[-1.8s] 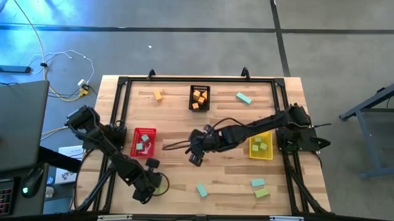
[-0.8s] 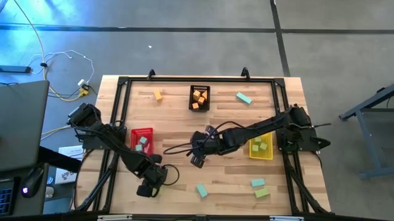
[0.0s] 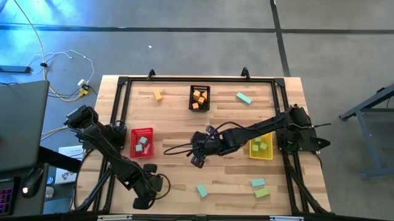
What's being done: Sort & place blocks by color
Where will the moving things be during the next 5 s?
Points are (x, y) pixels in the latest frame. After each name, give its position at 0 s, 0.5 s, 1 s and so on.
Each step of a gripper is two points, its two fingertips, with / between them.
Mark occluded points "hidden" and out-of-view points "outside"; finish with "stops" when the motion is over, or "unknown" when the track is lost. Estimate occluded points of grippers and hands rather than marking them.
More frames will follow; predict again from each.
robot's left gripper: (154, 187)/(152, 195) (157, 186)/(155, 196) (157, 185)/(155, 194) (159, 184)/(158, 188) (169, 175)/(167, 179) (181, 163)/(180, 167) (191, 161)/(191, 165) (199, 162)/(198, 166) (200, 160)/(199, 166) (195, 152)/(195, 161) (188, 146)/(189, 154)
robot's right gripper: (193, 150)/(196, 144) (193, 153)/(196, 147) (193, 153)/(196, 146) (196, 161)/(198, 154) (198, 169)/(200, 162) (196, 167)/(198, 159) (196, 168)/(198, 157) (199, 169)/(200, 158) (199, 167)/(200, 162) (209, 157)/(211, 153) (231, 144)/(234, 141)

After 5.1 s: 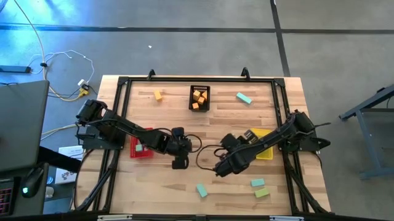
green block: hidden (241, 138) (251, 140) (256, 143) stops
teal block: (258, 182) (258, 182) (258, 182) (258, 182) (258, 182) hidden hidden hidden hidden hidden (237, 174)
robot's left gripper: (188, 145)/(188, 153) (187, 144)/(187, 153) (187, 144)/(187, 153) (187, 144)/(187, 153) (187, 144)/(187, 153) (187, 146)/(187, 155) (187, 146)/(187, 155) (186, 147)/(186, 156) (186, 147)/(186, 156) (186, 147)/(186, 156) (192, 154)/(191, 162)
robot's right gripper: (235, 143)/(238, 140) (240, 141)/(243, 139) (258, 137)/(263, 137) (258, 141)/(264, 140) (256, 149)/(265, 146) (251, 175)/(256, 167) (257, 186)/(259, 176) (257, 188)/(257, 178) (259, 189)/(260, 179) (260, 187)/(260, 183) (242, 179)/(244, 176)

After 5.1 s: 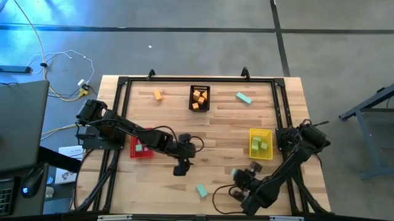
teal block: (237, 174) (220, 166) (211, 163) (207, 164) (203, 163) (202, 163) hidden hidden hidden hidden hidden
robot's left gripper: (194, 155)/(193, 164) (203, 156)/(202, 165) (205, 157)/(203, 166) (204, 157)/(202, 166) (203, 158)/(200, 167) (202, 159)/(200, 166) (198, 159)/(197, 163) (170, 147)/(169, 151) (143, 144)/(143, 149) (141, 143)/(142, 149) (141, 140)/(143, 148)
robot's right gripper: (237, 177)/(239, 174) (218, 166)/(220, 162) (208, 163)/(210, 160) (204, 167)/(206, 164) (202, 167)/(203, 163) (201, 166)/(203, 163) (200, 168)/(204, 160) (199, 165)/(204, 157) (199, 160)/(203, 152) stops

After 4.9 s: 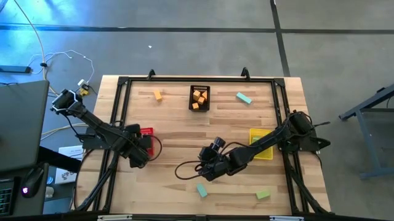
robot's left gripper: (141, 141)/(142, 149) (146, 124)/(149, 132) (153, 96)/(159, 102) (150, 79)/(159, 82) (150, 77)/(159, 78) (154, 88)/(163, 87) (152, 94)/(160, 93) (154, 97)/(162, 96) (153, 96)/(161, 95) (155, 98)/(163, 97) (156, 97)/(162, 97)

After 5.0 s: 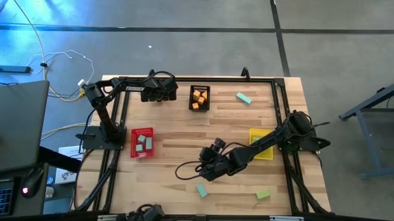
robot's left gripper: (156, 97)/(162, 97) (158, 97)/(161, 98) (166, 96)/(169, 98) (185, 101)/(188, 104) (191, 104)/(193, 107) (194, 101)/(196, 104) (193, 97)/(196, 103) (193, 100)/(195, 106) (182, 95)/(185, 102) (169, 102)/(170, 109) (166, 114)/(167, 121)
robot's right gripper: (199, 158)/(204, 150) (199, 158)/(204, 150) (199, 158)/(204, 150) (199, 157)/(204, 150) (199, 159)/(204, 152) (199, 160)/(204, 152) (199, 159)/(205, 152) (200, 158)/(205, 151) (204, 150)/(210, 144) (213, 140)/(219, 135) (222, 129)/(227, 123)

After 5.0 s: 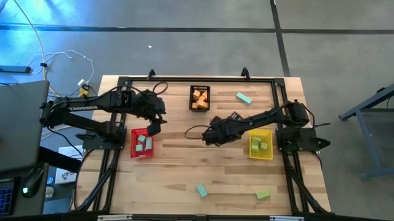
long teal block: (244, 98) (244, 98) (244, 98) (244, 98) (244, 98) (244, 98) (241, 102) (235, 107) (218, 117) (200, 128) (192, 132)
robot's left gripper: (166, 114)/(167, 121) (166, 120)/(166, 128) (164, 119)/(165, 127) (164, 119)/(165, 127) (164, 120)/(165, 127) (165, 119)/(165, 127) (165, 119)/(165, 127) (165, 119)/(165, 127) (167, 119)/(169, 126) (174, 117)/(175, 125) (180, 123)/(179, 132)
robot's right gripper: (222, 129)/(227, 123) (230, 114)/(235, 108) (238, 105)/(243, 99) (241, 97)/(246, 92) (243, 102)/(248, 97) (245, 106)/(249, 101) (248, 107)/(250, 105) (239, 111)/(241, 109) (224, 126)/(227, 123) (199, 134)/(201, 131) (192, 135)/(193, 131)

